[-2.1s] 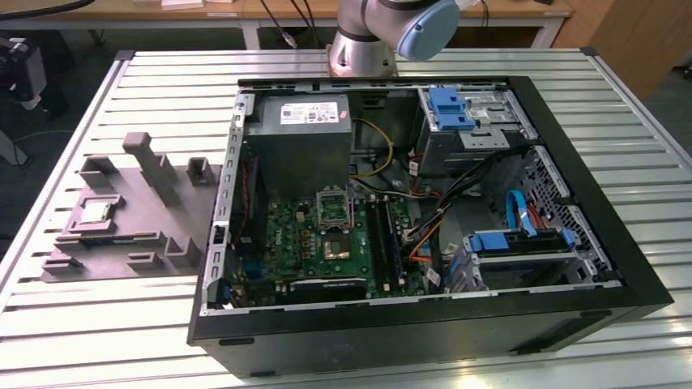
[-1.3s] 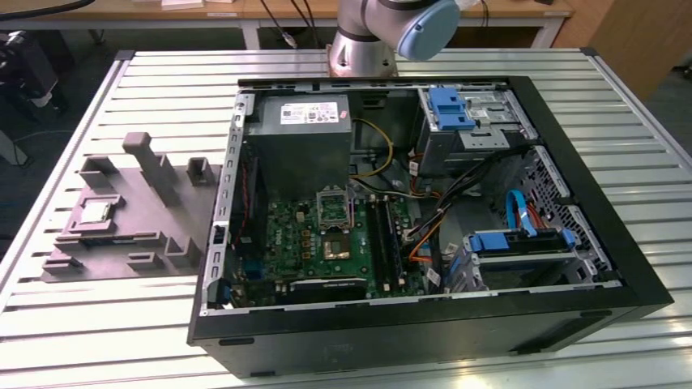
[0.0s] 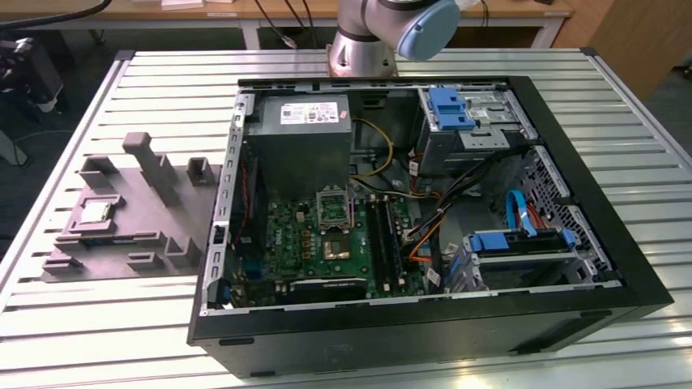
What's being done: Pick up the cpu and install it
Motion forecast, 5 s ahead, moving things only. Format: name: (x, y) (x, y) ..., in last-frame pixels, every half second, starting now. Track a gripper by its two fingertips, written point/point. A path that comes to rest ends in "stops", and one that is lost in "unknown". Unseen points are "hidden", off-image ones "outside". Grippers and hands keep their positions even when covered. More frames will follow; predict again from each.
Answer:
gripper: (56, 134)/(3, 137) (54, 140)/(1, 142) (54, 140)/(1, 143) (54, 140)/(1, 143) (54, 140)/(1, 143) (49, 142)/(9, 144) (52, 145)/(12, 147) (56, 149)/(16, 153) (58, 153)/(18, 156) (60, 156)/(20, 159) (62, 159)/(23, 163)

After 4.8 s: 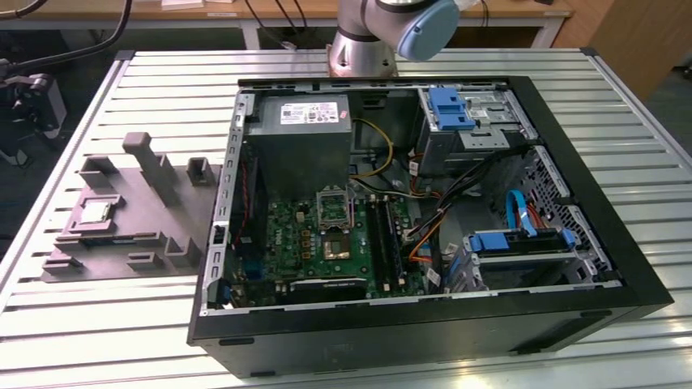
gripper: (61, 158)/(22, 161) (63, 161)/(24, 165) (66, 166)/(28, 170) (70, 171)/(32, 175) (74, 176)/(36, 180) (76, 177)/(38, 182) stops

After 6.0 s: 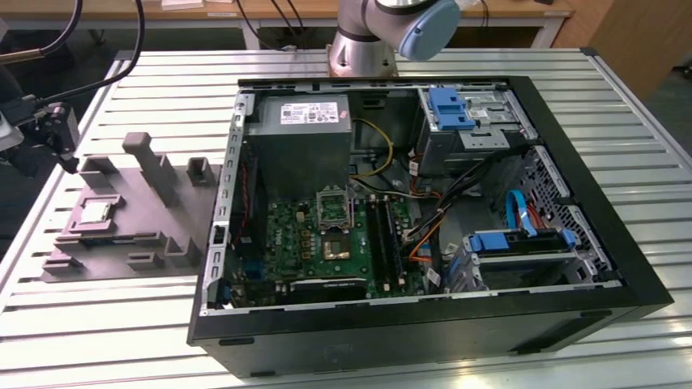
gripper: (76, 178)/(39, 182) (76, 178)/(39, 182) (78, 177)/(36, 182) (80, 179)/(38, 185) (84, 184)/(43, 189) (87, 187)/(47, 191) (88, 188)/(48, 192) (88, 188)/(48, 192) (88, 188)/(48, 192) (91, 192)/(52, 196) (94, 197)/(56, 200)

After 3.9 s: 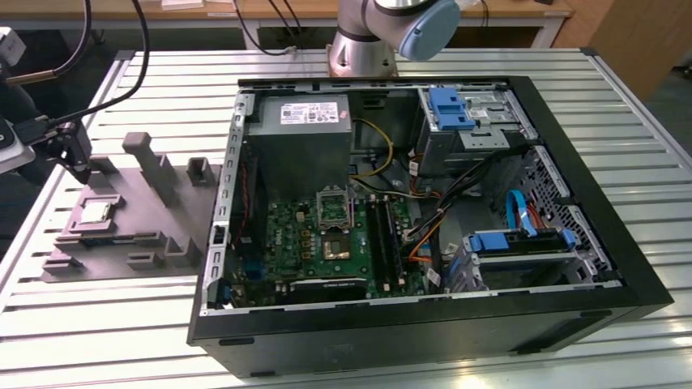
gripper: (88, 188)/(48, 192) (91, 191)/(51, 195) (94, 196)/(55, 200) (97, 200)/(59, 204) (100, 204)/(63, 207) (104, 208)/(67, 211) (107, 211)/(70, 214) (109, 214)/(72, 217) (111, 215)/(75, 218) stops

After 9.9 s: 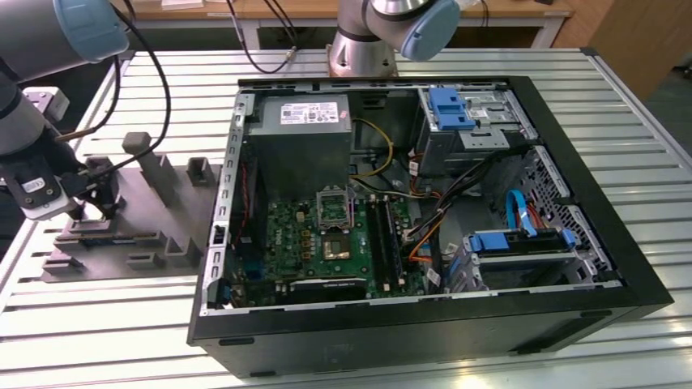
silver square CPU: (95, 211) (95, 211) (95, 210) (94, 210) (92, 208) (91, 206) (88, 203) (85, 201) stops
gripper: (115, 222)/(85, 224) (115, 222)/(85, 224) (115, 222)/(85, 224) (113, 223)/(87, 224) (113, 222)/(87, 224) (111, 221)/(86, 223) (109, 219)/(83, 221) (106, 216)/(80, 218) stops

